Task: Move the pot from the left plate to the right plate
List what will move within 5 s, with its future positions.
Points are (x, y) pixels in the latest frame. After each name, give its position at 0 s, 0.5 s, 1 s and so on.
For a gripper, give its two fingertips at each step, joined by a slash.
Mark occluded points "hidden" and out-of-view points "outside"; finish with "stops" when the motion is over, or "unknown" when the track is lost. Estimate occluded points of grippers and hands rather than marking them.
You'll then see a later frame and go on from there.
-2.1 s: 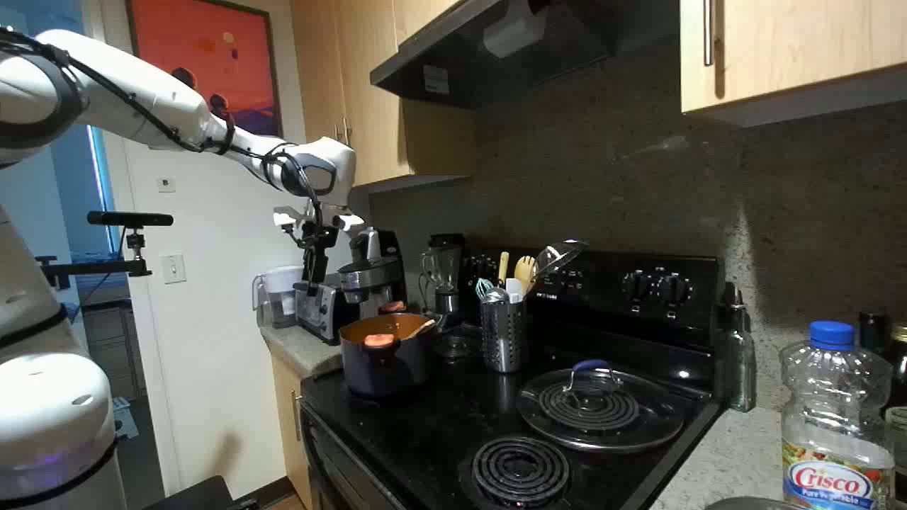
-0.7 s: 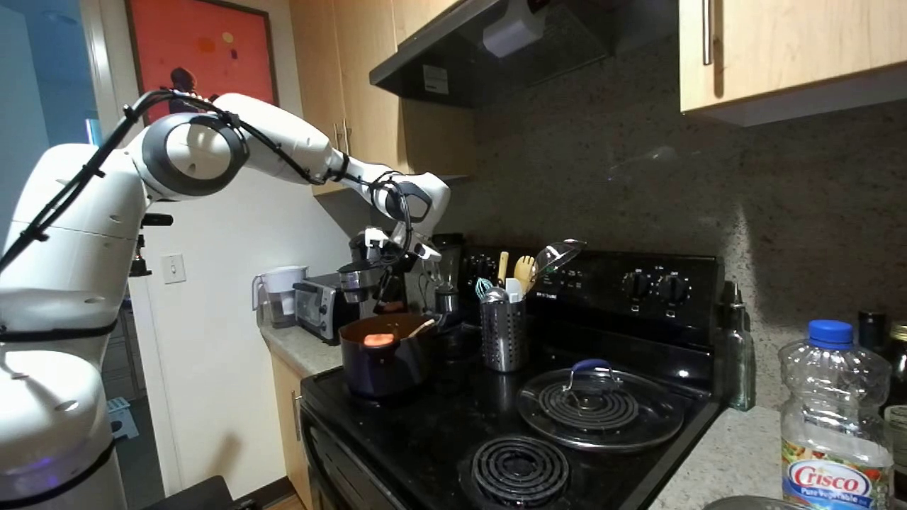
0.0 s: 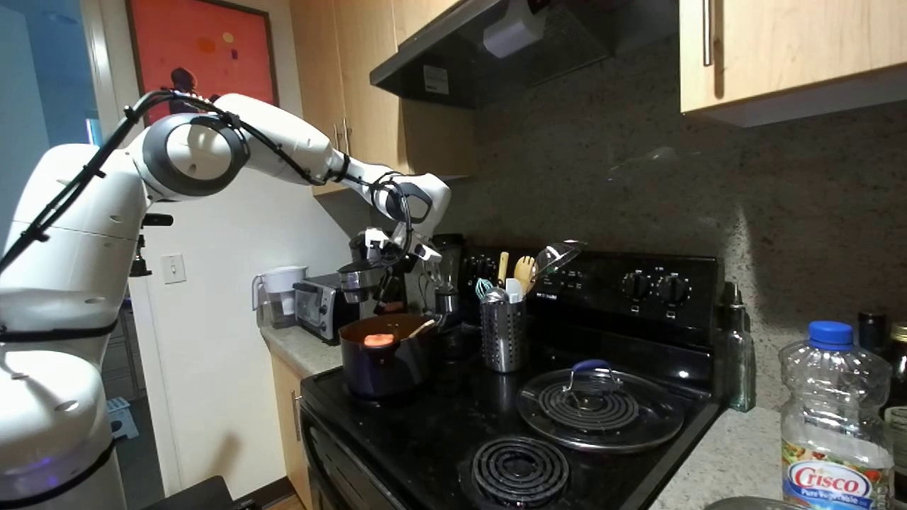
gripper: (378, 313)/(377, 300) (378, 321)/(368, 311) (380, 318)/(357, 314) (372, 311)/(338, 311) (374, 312)/(339, 312) (388, 314)/(349, 316) (380, 324)/(345, 326) (366, 320)/(332, 324) (368, 326)/(334, 333) (373, 338)/(337, 344) (379, 346)/(344, 351)

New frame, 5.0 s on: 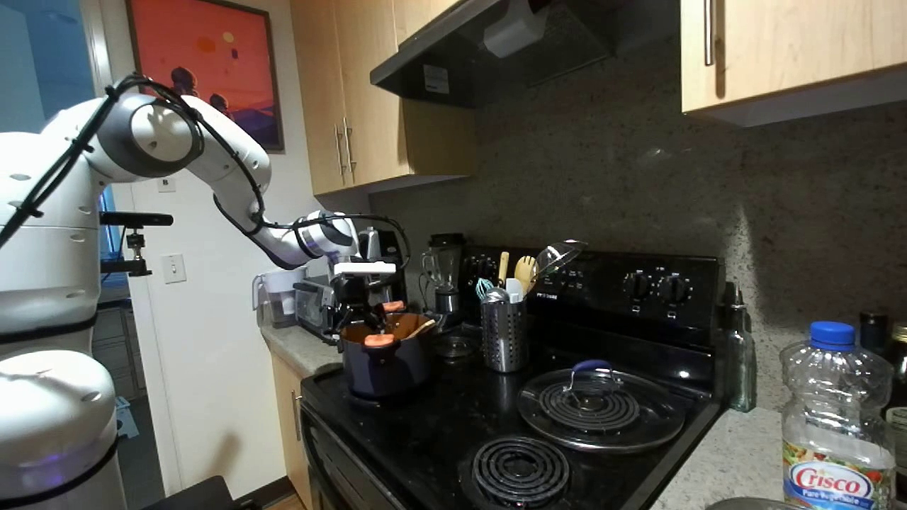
gripper: (379, 346)/(344, 351) (386, 345)/(358, 350) (386, 346)/(358, 351) (382, 344)/(363, 348) (377, 341)/(363, 347) (370, 346)/(358, 352) (364, 352)/(361, 354) (364, 349)/(362, 350) (365, 348)/(363, 349) (368, 349)/(367, 350) (372, 351)/(371, 352)

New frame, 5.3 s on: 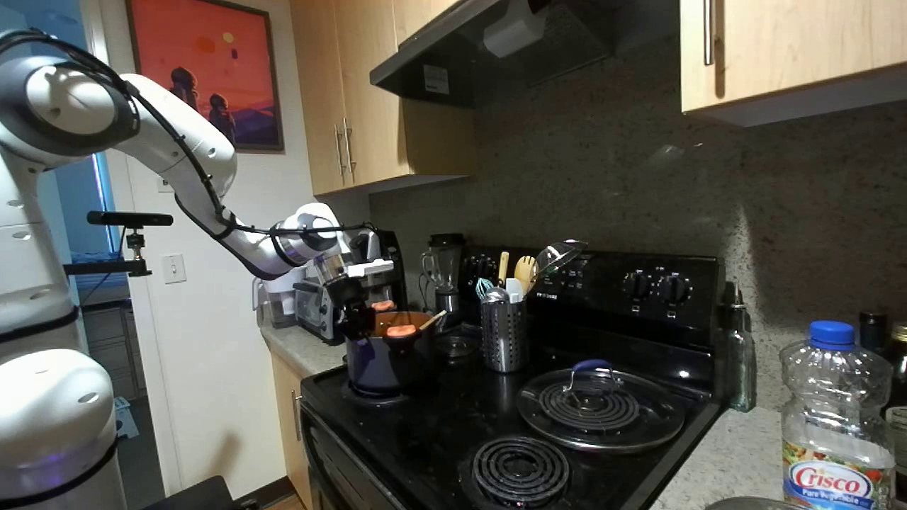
gripper: (372, 351)/(371, 351) (370, 341)/(369, 342) (374, 335)/(368, 339) (377, 328)/(359, 340) (376, 334)/(361, 347) (376, 344)/(369, 351) (375, 347)/(374, 347) (377, 346)/(377, 347) (380, 346)/(379, 347) (383, 346)/(382, 347) (389, 348)/(388, 349)

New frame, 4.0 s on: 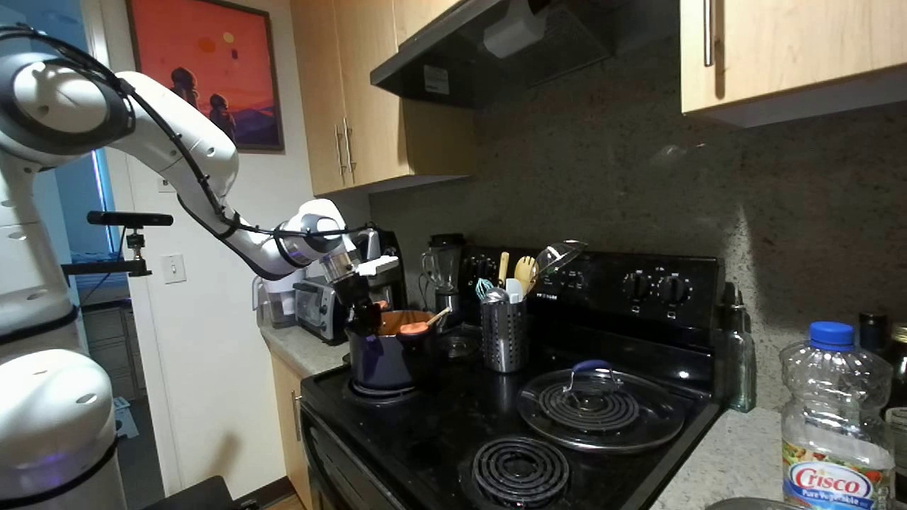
dark pot with orange handles: (394, 350) (397, 351) (401, 352) (404, 353) (404, 355) (407, 357) (413, 359) (417, 362) (420, 363) (424, 367) (430, 376)
wooden spoon: (418, 333) (422, 334) (426, 336) (429, 337) (429, 339) (432, 341) (438, 344) (443, 346) (444, 347) (449, 350) (455, 361)
gripper: (380, 346)/(379, 347) (383, 346)/(382, 347) (389, 348)/(388, 349) (388, 348)/(387, 349) (385, 351)/(384, 352) (389, 355)/(388, 355) (395, 358)/(393, 359) (392, 356)/(390, 357) (390, 358)/(388, 359) (394, 363)/(393, 364) (398, 373)/(396, 375)

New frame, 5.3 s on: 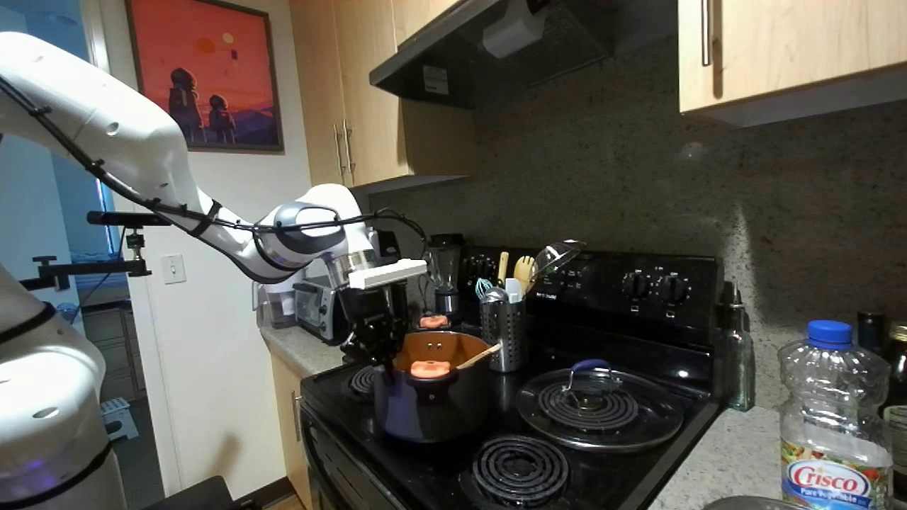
dark pot with orange handles: (432, 384) (439, 380) (446, 382) (452, 392) (457, 409) (466, 416) (475, 422) (485, 427) (495, 428) (499, 427) (501, 420)
wooden spoon: (456, 370) (462, 361) (469, 361) (477, 372) (485, 391) (491, 402) (496, 412) (504, 419) (514, 419) (519, 416) (520, 404)
gripper: (394, 381)/(392, 382) (389, 374)/(386, 375) (396, 369)/(394, 370) (405, 381)/(403, 382) (408, 397)/(406, 398) (414, 407)/(411, 408) (417, 413)/(414, 413) (423, 414)/(420, 415) (430, 417)/(427, 418) (433, 417)/(430, 418) (440, 406)/(438, 407)

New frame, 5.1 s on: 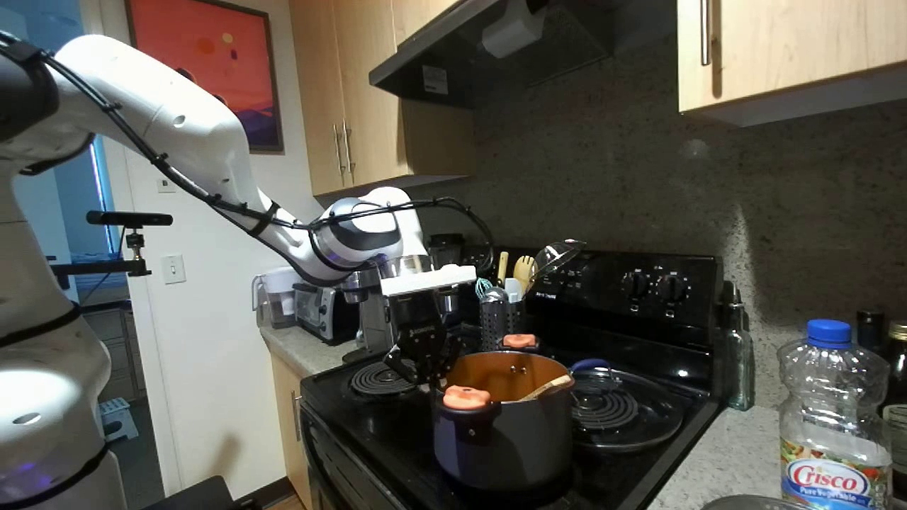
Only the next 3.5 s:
gripper: (441, 405)/(438, 406) (444, 405)/(442, 406) (444, 408)/(442, 409) (442, 411)/(439, 412) (442, 411)/(439, 412) (452, 407)/(428, 415) (464, 393)/(412, 410) (464, 338)/(415, 360)

